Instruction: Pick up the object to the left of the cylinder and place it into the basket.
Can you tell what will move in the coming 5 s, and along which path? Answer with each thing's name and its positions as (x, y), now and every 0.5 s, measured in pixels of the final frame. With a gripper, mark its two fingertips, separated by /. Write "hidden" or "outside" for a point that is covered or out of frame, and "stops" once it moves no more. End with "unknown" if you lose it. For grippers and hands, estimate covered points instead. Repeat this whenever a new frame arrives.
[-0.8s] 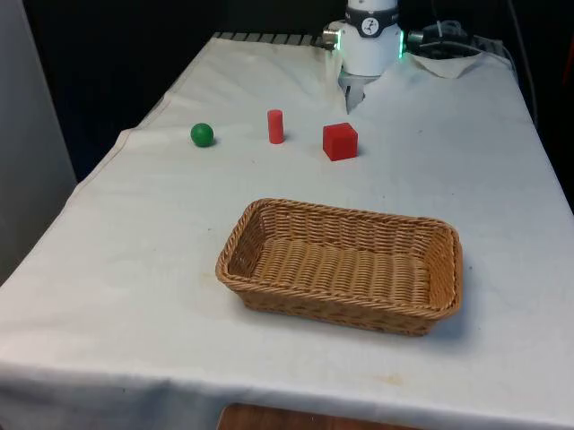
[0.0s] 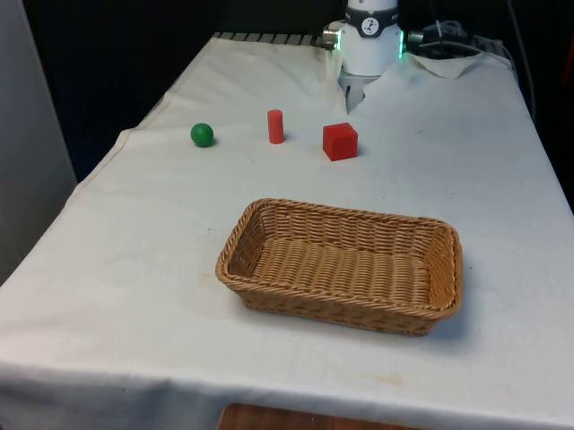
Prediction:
black two-finger gripper: outside (338, 20)/(404, 9) (337, 33)/(401, 22) (333, 48)/(395, 37) (329, 58)/(389, 47) (328, 69)/(386, 59) (331, 84)/(387, 75) (331, 101)/(384, 94) (322, 117)/(374, 114) (314, 129)/(363, 129) (319, 138)/(352, 135)

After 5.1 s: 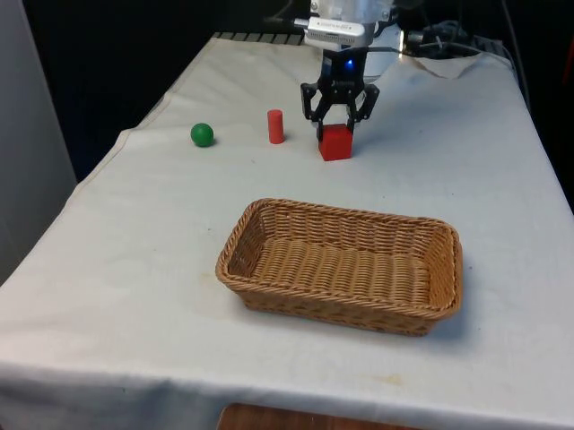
red cube: (335, 142) (336, 139) (336, 136) (332, 133) (328, 133) (324, 140) (323, 153) (322, 165) (323, 197) (324, 230) (328, 252)
black two-finger gripper: (320, 140)/(350, 136) (320, 137)/(351, 132) (318, 134)/(351, 128) (314, 131)/(349, 125) (309, 130)/(346, 125) (305, 136)/(343, 132) (303, 148)/(343, 145) (300, 159)/(343, 159) (302, 192)/(344, 192) (303, 225)/(346, 225) (303, 244)/(349, 246)

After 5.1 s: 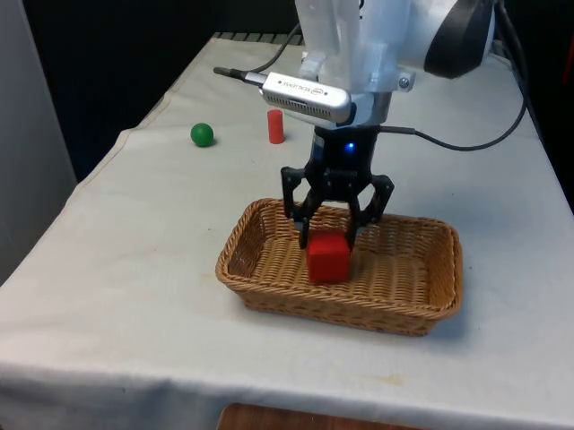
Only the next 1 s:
black two-finger gripper: (303, 247)/(350, 249) (291, 241)/(361, 248) (293, 214)/(366, 219)

